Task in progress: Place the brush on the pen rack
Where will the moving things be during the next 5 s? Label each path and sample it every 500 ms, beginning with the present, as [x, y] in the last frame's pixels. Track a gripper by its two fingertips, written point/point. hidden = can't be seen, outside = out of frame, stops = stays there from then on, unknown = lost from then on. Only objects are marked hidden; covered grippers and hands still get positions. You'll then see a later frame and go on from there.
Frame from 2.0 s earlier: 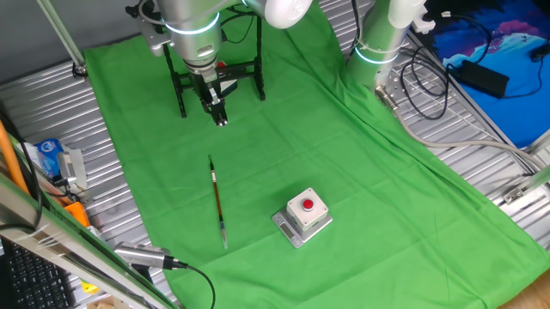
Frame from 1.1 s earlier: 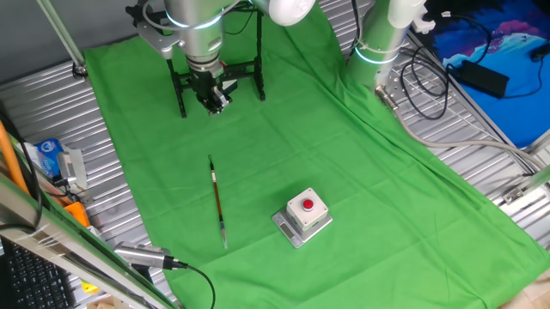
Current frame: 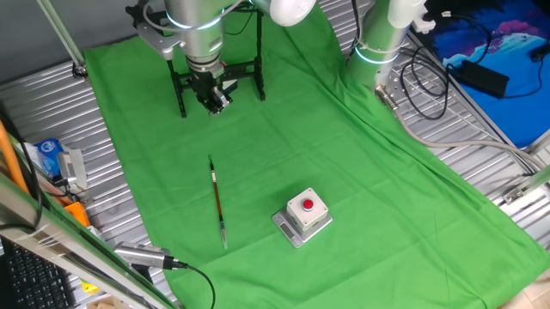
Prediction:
gripper: [213, 115]/[213, 115] [213, 115]/[213, 115] [213, 114]/[213, 114] [213, 114]/[213, 114] [214, 117]/[214, 117] [214, 146]/[214, 146] [216, 163]/[216, 163] [218, 165]/[218, 165] [218, 165]/[218, 165] [218, 164]/[218, 164] [220, 172]/[219, 172]

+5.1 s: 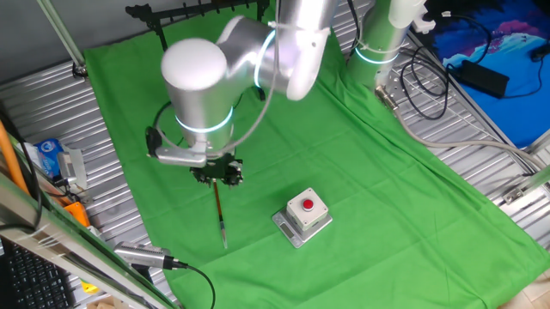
gripper: [225, 184]/[216, 183] [233, 193]/[210, 192] [229, 198]/[213, 198] [228, 202]/[213, 203] [220, 208]/[212, 208] [221, 210]/[213, 210] [222, 209]/[214, 210] [222, 210]/[214, 210] [221, 210]/[214, 210] [224, 208]/[217, 208] [222, 207]/[221, 207]

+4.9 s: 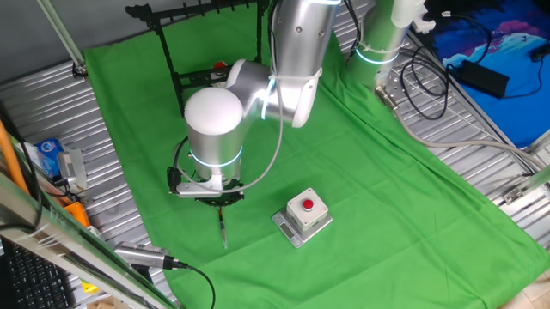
calligraphy brush with brown handle: [218, 203] [217, 204] [217, 204] [218, 204] [219, 204] [219, 202] [218, 186] [216, 159] [217, 143] [220, 136] [220, 136]
gripper: [224, 207]/[219, 208] [220, 208]/[220, 208] [226, 208]/[214, 208] [224, 209]/[216, 209] [222, 209]/[217, 210] [221, 208]/[218, 208] [218, 193]/[216, 193] [217, 166]/[215, 166] [217, 149]/[215, 149] [220, 143]/[218, 143] [220, 143]/[218, 143]

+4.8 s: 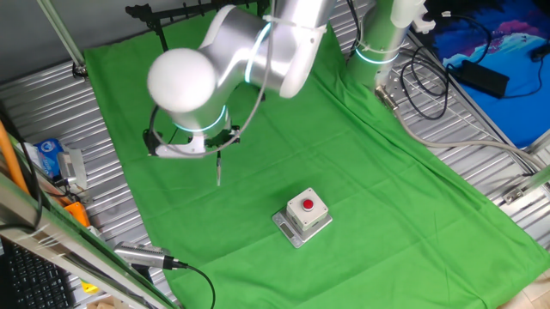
calligraphy brush with brown handle: [220, 136] [220, 135] [219, 135] hidden hidden hidden [216, 70] [212, 76] stops
gripper: [220, 144]/[218, 144] [220, 143]/[218, 143] [220, 144]/[218, 143] [224, 132]/[222, 132] [223, 96]/[221, 96] [224, 77]/[222, 77] [221, 84]/[218, 85] [214, 93]/[212, 94] stops

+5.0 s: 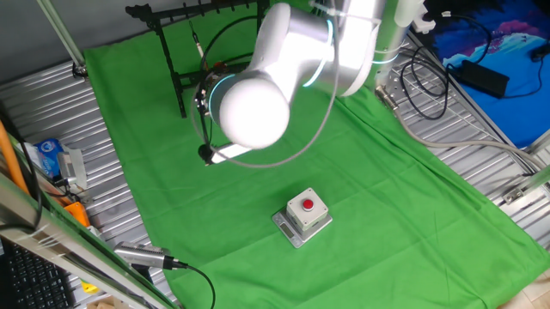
calligraphy brush with brown handle: [208, 76] [210, 74] [211, 73] [212, 73] [215, 71] stops
gripper: [216, 91]/[214, 92] [219, 90]/[216, 91] [220, 89]/[217, 89] [220, 89]/[217, 89] [220, 89]/[217, 89] [220, 89]/[217, 89] [223, 87]/[221, 87] [224, 79]/[221, 79] [222, 79]/[220, 79] [220, 80]/[218, 81] [220, 84]/[218, 85]

